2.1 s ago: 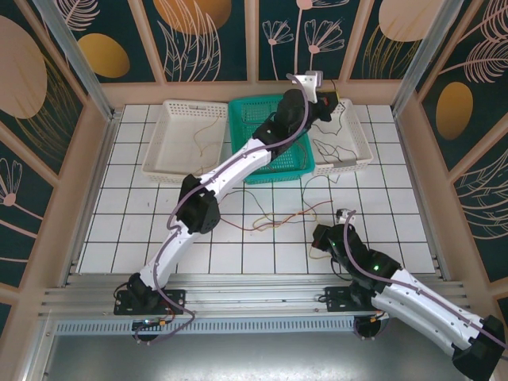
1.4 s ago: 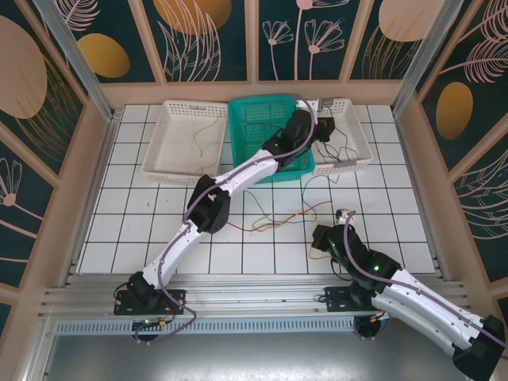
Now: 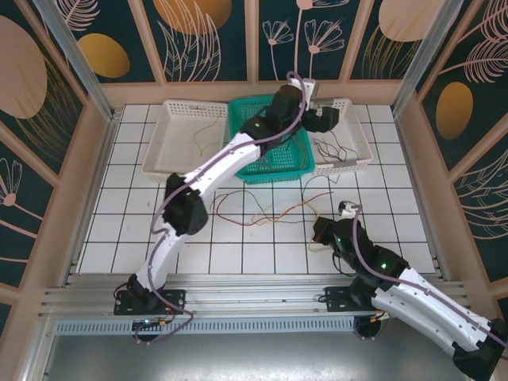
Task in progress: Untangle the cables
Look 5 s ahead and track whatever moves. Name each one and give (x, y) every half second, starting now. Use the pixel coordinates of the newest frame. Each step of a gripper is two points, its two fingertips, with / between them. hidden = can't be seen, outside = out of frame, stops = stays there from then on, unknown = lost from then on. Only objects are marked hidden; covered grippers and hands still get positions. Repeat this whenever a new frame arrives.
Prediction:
red cable: (264, 213) (266, 207) (272, 199) (272, 198) (274, 198) (271, 200) (264, 200) (254, 191) (253, 167) (261, 144) (274, 136)
yellow cable: (292, 219) (287, 211) (286, 206) (284, 206) (282, 202) (281, 201) (284, 200) (293, 200) (301, 205) (309, 204) (314, 197)
robot's left gripper: (309, 107)/(334, 112) (273, 138)/(298, 146) (250, 201)/(271, 213) (251, 213)/(259, 218) (220, 218)/(241, 226) (225, 228)/(245, 235) (237, 225)/(237, 225) (202, 195)/(202, 195) (193, 168)/(193, 168) (254, 136)/(254, 136) (269, 127)/(270, 127)
robot's right gripper: (317, 220)/(317, 220) (315, 207)/(315, 207) (308, 201)/(308, 201) (304, 201)/(304, 201) (310, 195)/(310, 195) (308, 194)/(308, 194) (311, 192)/(311, 192) (330, 205)/(330, 205) (331, 214)/(331, 214) (333, 210)/(333, 210) (338, 203)/(338, 203)

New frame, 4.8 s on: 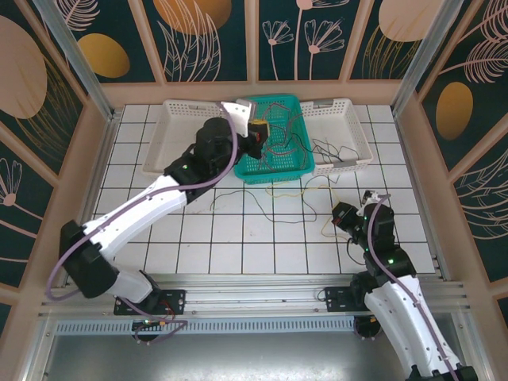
red cable: (275, 131) (273, 144) (272, 146) stops
yellow cable: (312, 199) (317, 193) (319, 184) (320, 175) (321, 170) (321, 169) (299, 159) (244, 133) (179, 131) (185, 153) (187, 152)
robot's left gripper: (265, 123)/(266, 123) (266, 134)/(267, 134) (262, 146)/(263, 146) (262, 145)/(266, 145) (256, 134)/(275, 137) (247, 116)/(276, 121) (195, 103)/(229, 101) (135, 160)/(168, 152) (119, 176)/(151, 164) (121, 176)/(154, 165) (125, 175)/(158, 165)
robot's right gripper: (336, 205)/(336, 205) (344, 198)/(344, 198) (358, 187)/(358, 187) (363, 183)/(363, 183) (363, 182)/(363, 182) (362, 181)/(362, 181) (347, 167)/(347, 167) (275, 127)/(275, 127) (206, 115)/(206, 115) (198, 151)/(198, 151) (190, 152)/(202, 149)

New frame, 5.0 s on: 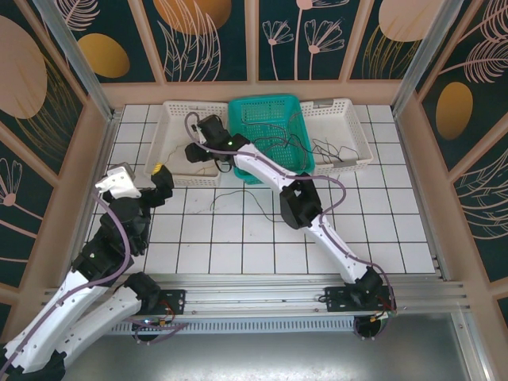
black cable: (314, 148) (314, 148) (314, 148) (314, 148) (314, 148) (315, 145) (324, 137) (341, 123) (333, 136) (329, 141) (328, 143)
robot's left gripper: (125, 175)/(158, 165) (129, 174)/(163, 165) (145, 174)/(179, 168) (156, 174)/(189, 171) (158, 174)/(191, 172) stops
robot's right gripper: (190, 153)/(202, 149) (201, 106)/(223, 100) (288, 145)/(310, 144) (321, 154)/(341, 158) (322, 157)/(338, 160) (327, 154)/(334, 155) (337, 139)/(337, 139) (359, 125)/(359, 125) (347, 134)/(347, 134) (334, 133)/(351, 140) (313, 143)/(332, 148)

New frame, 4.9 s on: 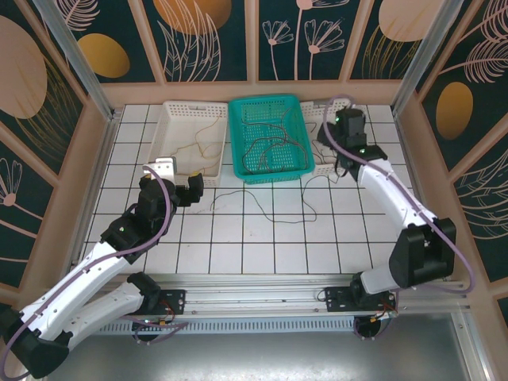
black cable: (280, 201) (280, 201) (280, 201) (283, 193) (287, 184) (301, 154) (317, 119) (325, 113) (327, 126) (329, 139) (331, 145)
robot's right gripper: (327, 130)/(345, 136) (300, 212)/(319, 212) (310, 215)/(327, 218) (312, 216)/(312, 216) (316, 179)/(316, 179) (331, 100)/(331, 100) (358, 50)/(358, 50) (371, 44)/(371, 44) (355, 111)/(355, 111) (338, 130)/(338, 130) (330, 124)/(347, 130)

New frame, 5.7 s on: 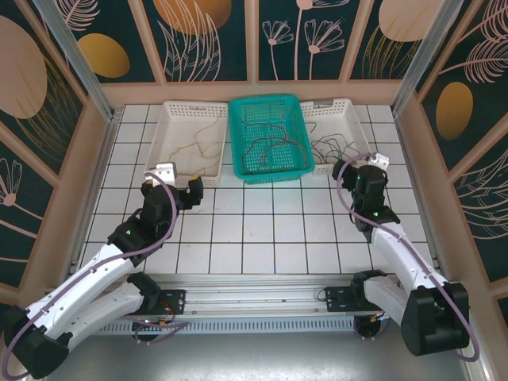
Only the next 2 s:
robot's left gripper: (161, 179)/(193, 177) (152, 189)/(183, 183) (144, 186)/(176, 181) (127, 191)/(155, 180) (129, 177)/(157, 169)
robot's right gripper: (345, 162)/(371, 173) (354, 170)/(380, 180) stops

